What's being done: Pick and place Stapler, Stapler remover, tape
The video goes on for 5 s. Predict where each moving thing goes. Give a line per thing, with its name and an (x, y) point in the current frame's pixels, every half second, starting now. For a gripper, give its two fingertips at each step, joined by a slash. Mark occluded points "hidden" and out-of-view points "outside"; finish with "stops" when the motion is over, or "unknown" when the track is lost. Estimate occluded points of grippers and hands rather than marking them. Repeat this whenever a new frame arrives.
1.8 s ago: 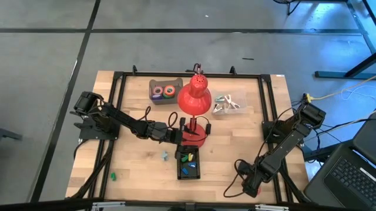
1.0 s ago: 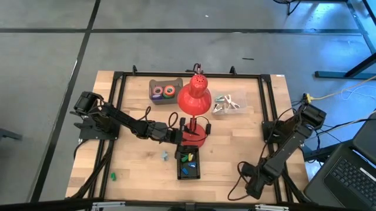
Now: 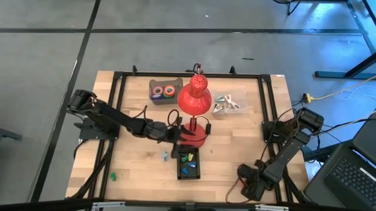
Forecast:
red tape roll: (246, 185) (217, 168) (199, 146) (189, 140) (186, 141) (184, 144) (184, 147) (184, 145) (182, 142) (181, 143) (178, 132)
robot's left gripper: (196, 136)/(195, 145) (173, 141)/(172, 151) (170, 138)/(169, 147) (172, 132)/(171, 140) (181, 142)/(178, 151) (183, 142)/(181, 152) (184, 144)/(181, 154) (184, 148)/(180, 157) (186, 146)/(183, 156) (185, 151)/(185, 152) (183, 150)/(182, 151)
robot's right gripper: (249, 180)/(249, 179) (218, 168)/(218, 166) (199, 140)/(200, 138) (190, 135)/(190, 133) (185, 135)/(185, 133) (184, 139)/(184, 137) (182, 137)/(183, 135) (182, 137)/(183, 135) (182, 133)/(182, 131) (182, 136)/(182, 134) (208, 143)/(212, 134)

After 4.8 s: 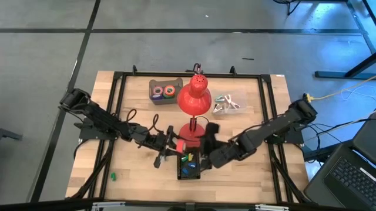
red tape roll: (180, 146) (174, 111) (173, 90) (176, 91) (174, 89) stops
robot's left gripper: (184, 153)/(183, 154) (172, 115)/(173, 116) (174, 90)/(174, 91) (179, 94)/(179, 95) (167, 88)/(170, 95) (160, 90)/(163, 97) (147, 124)/(149, 131) (147, 166)/(146, 175) (121, 181)/(124, 189) (110, 175)/(115, 182) (110, 174)/(115, 181)
robot's right gripper: (191, 145)/(193, 137) (228, 143)/(233, 135) (227, 139)/(232, 132) (226, 139)/(232, 132) (227, 139)/(232, 132) (228, 142)/(233, 135) (229, 147)/(234, 140) (229, 146)/(234, 139) (228, 144)/(233, 137) stops

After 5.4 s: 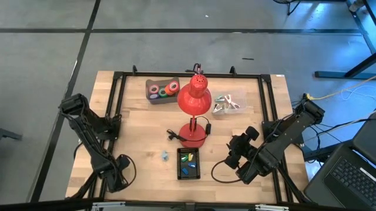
robot's left gripper: (110, 173)/(114, 180) (109, 178)/(110, 181) (111, 176)/(111, 177) (121, 173)/(121, 173) (122, 178)/(122, 178) (117, 177)/(119, 179) (115, 165)/(122, 170) (124, 160)/(131, 166) (125, 161)/(128, 165) (124, 156)/(124, 156) (130, 153)/(130, 154)

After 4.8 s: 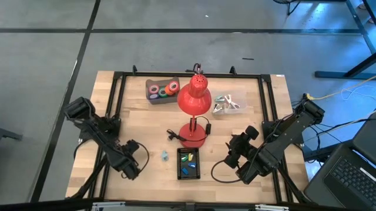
robot's left gripper: (124, 152)/(124, 152) (138, 154)/(138, 154) (160, 153)/(160, 153) (184, 162)/(184, 162) (187, 166)/(187, 166) (187, 169)/(185, 174) (176, 166)/(175, 170) (160, 153)/(161, 156) (155, 146)/(156, 151) (154, 154)/(155, 159) (157, 153)/(157, 157)

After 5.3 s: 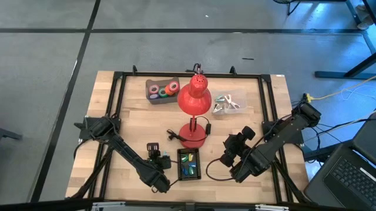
light blue staple remover: (164, 155) (166, 155) (165, 156) (164, 156) (178, 152) (192, 152) (196, 151) (202, 146) (211, 137) (226, 119) (225, 104)
robot's left gripper: (158, 152)/(158, 157) (162, 151)/(162, 156) (163, 153)/(163, 154) (161, 153)/(161, 153) (179, 147)/(179, 147) (190, 150)/(190, 150) (193, 147)/(193, 147) (193, 149)/(193, 149) (185, 148)/(184, 153) (169, 155)/(169, 161) (169, 157)/(169, 163)
robot's right gripper: (224, 141)/(229, 134) (224, 141)/(229, 134) (224, 141)/(229, 134) (223, 141)/(228, 135) (203, 159)/(204, 150) (198, 160)/(198, 150) (196, 161)/(196, 151) (196, 156)/(196, 155) (204, 145)/(204, 145) (231, 126)/(231, 126) (236, 111)/(236, 111)

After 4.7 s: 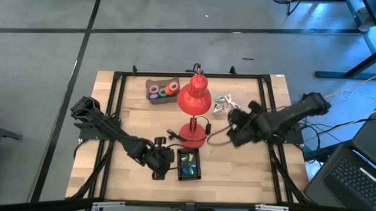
light blue staple remover: (229, 111) (223, 99) hidden hidden hidden hidden hidden (226, 101) stops
robot's left gripper: (169, 156)/(169, 162) (169, 157)/(169, 163) (169, 157)/(169, 163) (171, 158)/(170, 164) (171, 158)/(170, 164) (171, 158)/(170, 164) (180, 159)/(182, 164) stops
robot's right gripper: (235, 117)/(235, 117) (233, 106)/(233, 106) (230, 94)/(230, 94) (229, 95)/(229, 95) (228, 97)/(230, 95) (224, 101)/(227, 98) (215, 117)/(215, 117) (229, 117)/(229, 117) (234, 117)/(234, 116) stops

